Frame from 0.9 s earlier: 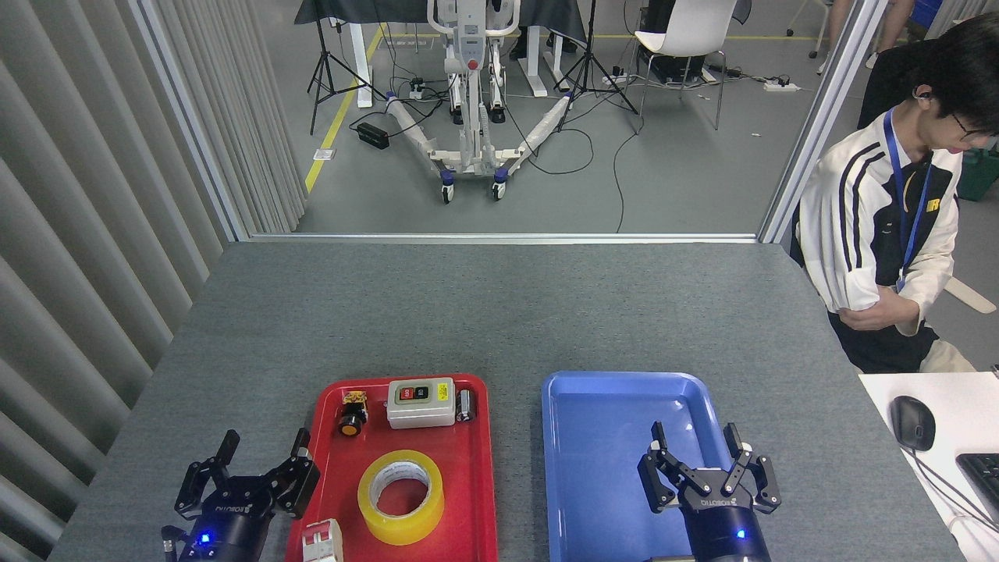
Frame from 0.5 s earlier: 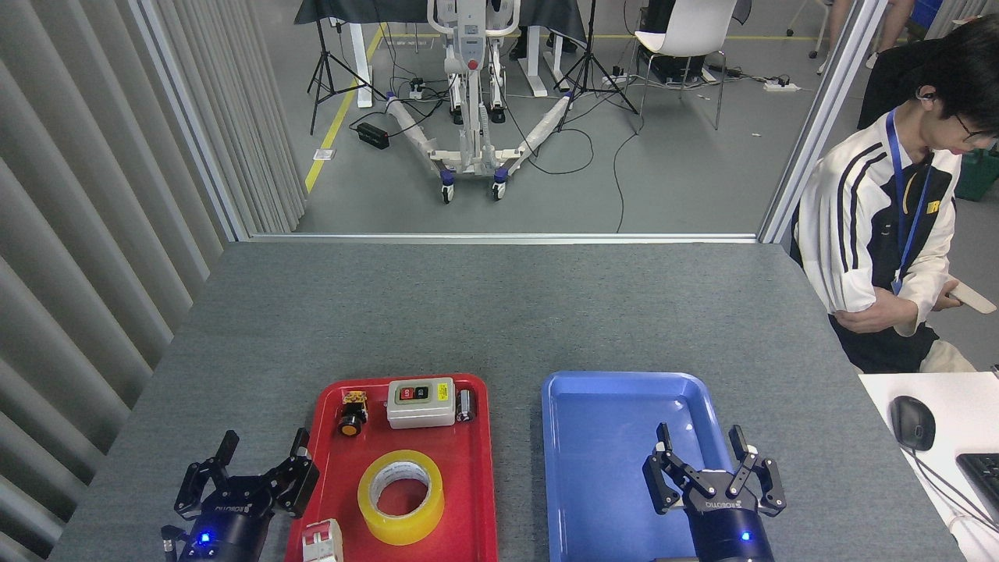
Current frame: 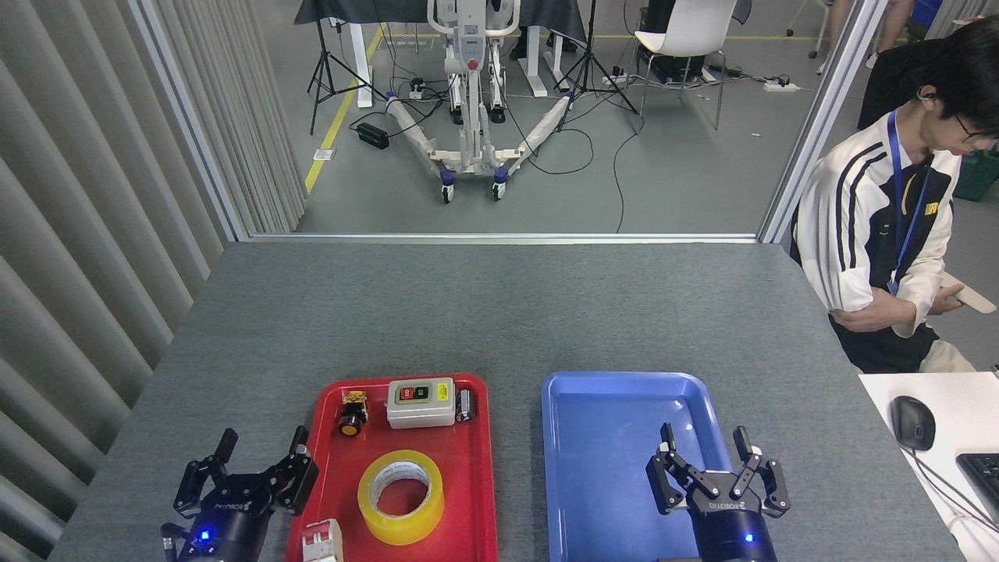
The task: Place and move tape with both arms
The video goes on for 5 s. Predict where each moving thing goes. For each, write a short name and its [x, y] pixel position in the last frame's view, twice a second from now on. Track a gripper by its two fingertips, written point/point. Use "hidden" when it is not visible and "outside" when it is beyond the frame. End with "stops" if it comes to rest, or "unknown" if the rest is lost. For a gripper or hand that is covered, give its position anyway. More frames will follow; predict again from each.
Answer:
yellow tape roll: [401, 496] [401, 496] [401, 496] [401, 496] [401, 496] [401, 496] [408, 504] [478, 465] [537, 442] [553, 459] [569, 480]
robot's left gripper: [234, 427]/[299, 424] [232, 427]/[297, 423] [235, 419]/[299, 415] [318, 405]/[376, 413] [343, 439]/[399, 452] [353, 456]/[406, 472] [385, 485]/[385, 485] [476, 442]/[476, 442] [525, 428]/[525, 428] [539, 444]/[539, 444] [554, 459]/[560, 463]
robot's right gripper: [734, 427]/[667, 425] [733, 428]/[666, 426] [733, 428]/[666, 426] [731, 428]/[664, 427] [730, 428]/[664, 426] [730, 430]/[663, 428] [730, 429]/[663, 428] [729, 430]/[663, 429] [678, 440]/[617, 470] [610, 476]/[563, 533] [560, 506]/[549, 519]

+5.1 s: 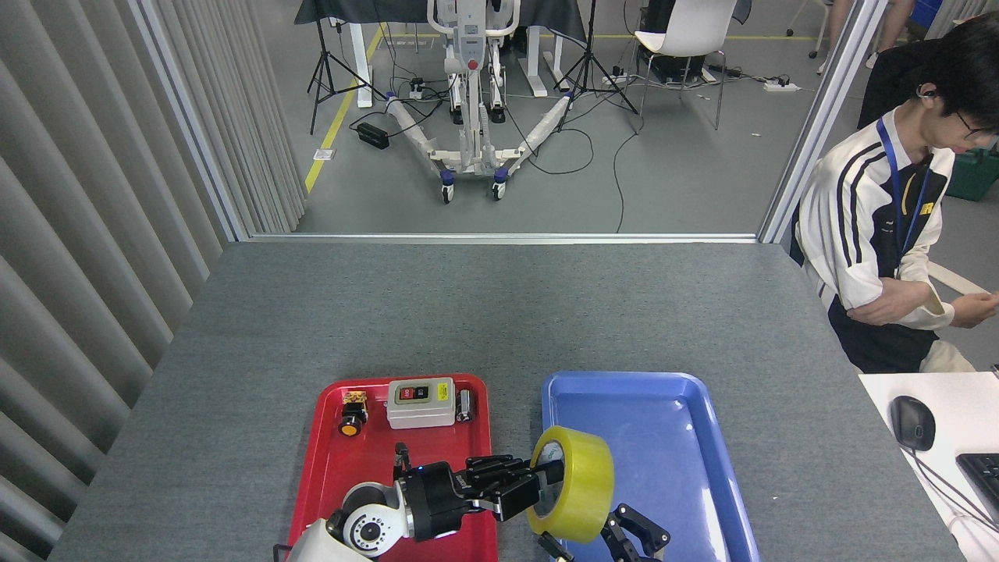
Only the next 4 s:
yellow tape roll: [571, 484] [613, 499] [701, 478] [700, 466] [678, 466] [673, 459] stops
robot's left gripper: [545, 457]/[565, 471] [515, 419]/[534, 429] [380, 408]/[430, 420] [354, 413]/[411, 430] [348, 408]/[406, 424] [339, 400]/[398, 415] [301, 404]/[364, 411] [252, 413]/[317, 415] unknown
robot's right gripper: [557, 512]/[549, 522] [571, 511]/[566, 516] [666, 490]/[666, 490] [674, 471]/[660, 482] [681, 472]/[629, 505] [694, 460]/[637, 482] [743, 436]/[674, 435] [745, 435]/[675, 434] unknown

